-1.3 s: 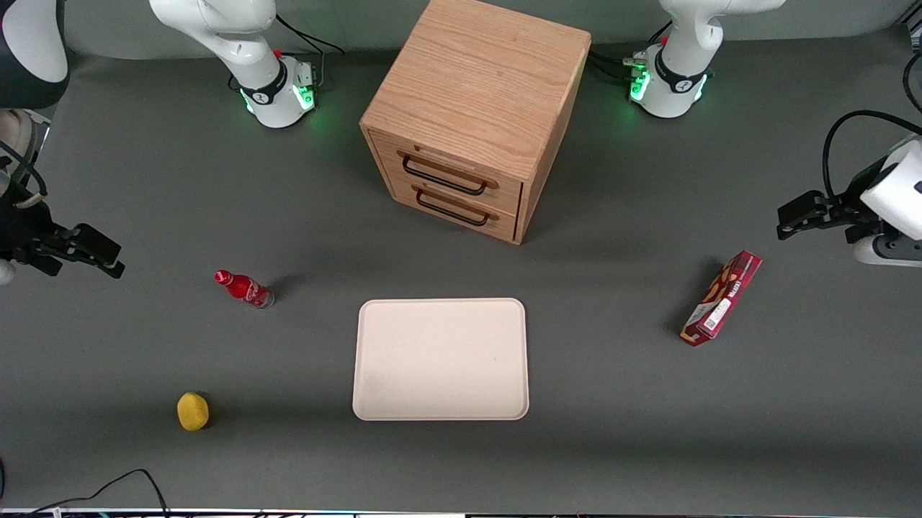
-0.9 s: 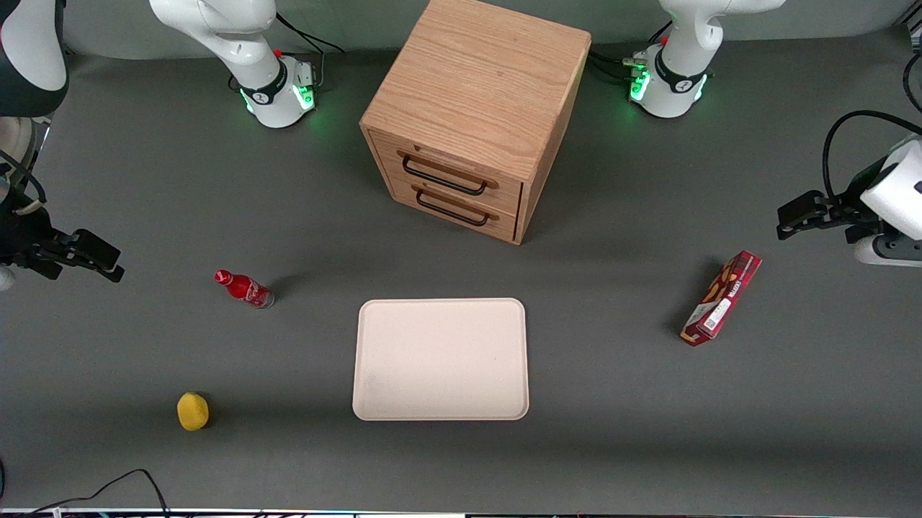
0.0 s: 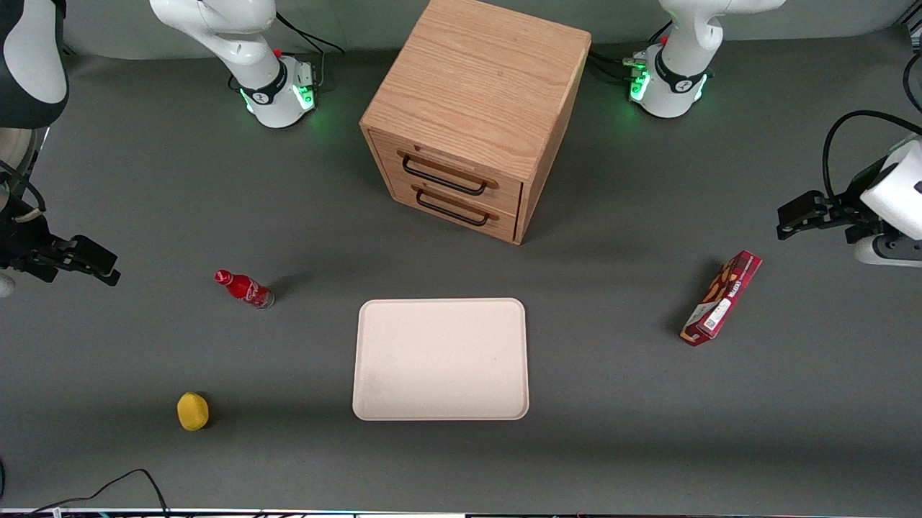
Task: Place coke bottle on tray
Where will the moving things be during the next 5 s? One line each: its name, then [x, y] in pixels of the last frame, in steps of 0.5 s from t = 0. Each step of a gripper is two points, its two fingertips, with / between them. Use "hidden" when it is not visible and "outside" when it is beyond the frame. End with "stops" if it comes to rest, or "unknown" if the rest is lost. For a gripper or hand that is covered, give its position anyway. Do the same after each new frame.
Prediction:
gripper: [57, 277]/[114, 281] [53, 279]/[109, 283] [54, 280]/[110, 285] [55, 280]/[112, 284] [76, 283]/[130, 287] [129, 295]/[176, 297] [176, 289]/[219, 289] [199, 282]/[237, 281] [208, 276]/[237, 276] [219, 279]/[234, 279] [217, 281]/[231, 281]

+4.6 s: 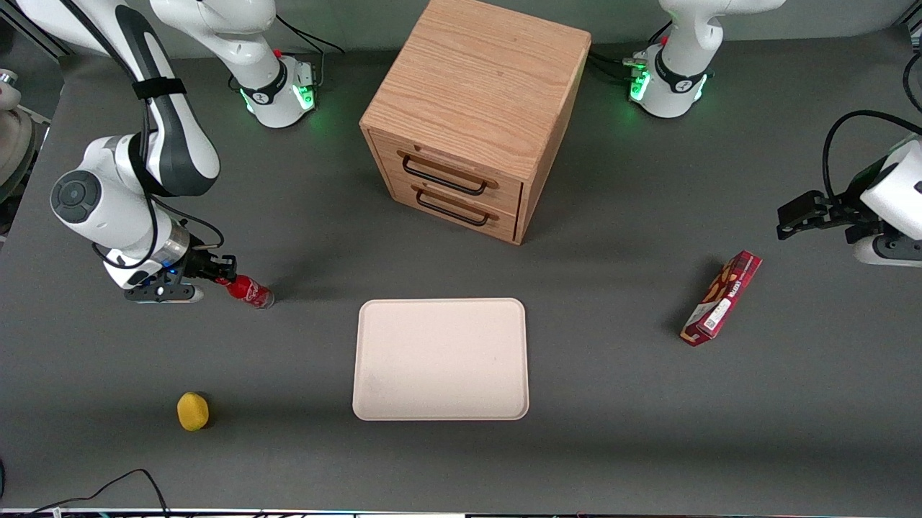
red coke bottle: [246, 289] [245, 291] [274, 315] [305, 339] [335, 364] [354, 374] [369, 381] stops
gripper: [219, 279]/[233, 279] [217, 278]/[231, 278] [238, 296]/[254, 295] [291, 329]/[308, 328] [315, 352]/[331, 351] [339, 369]/[355, 368] [348, 372]/[363, 372] [346, 373]/[367, 373] [329, 372]/[375, 372] [249, 352]/[299, 356] [167, 311]/[217, 318]

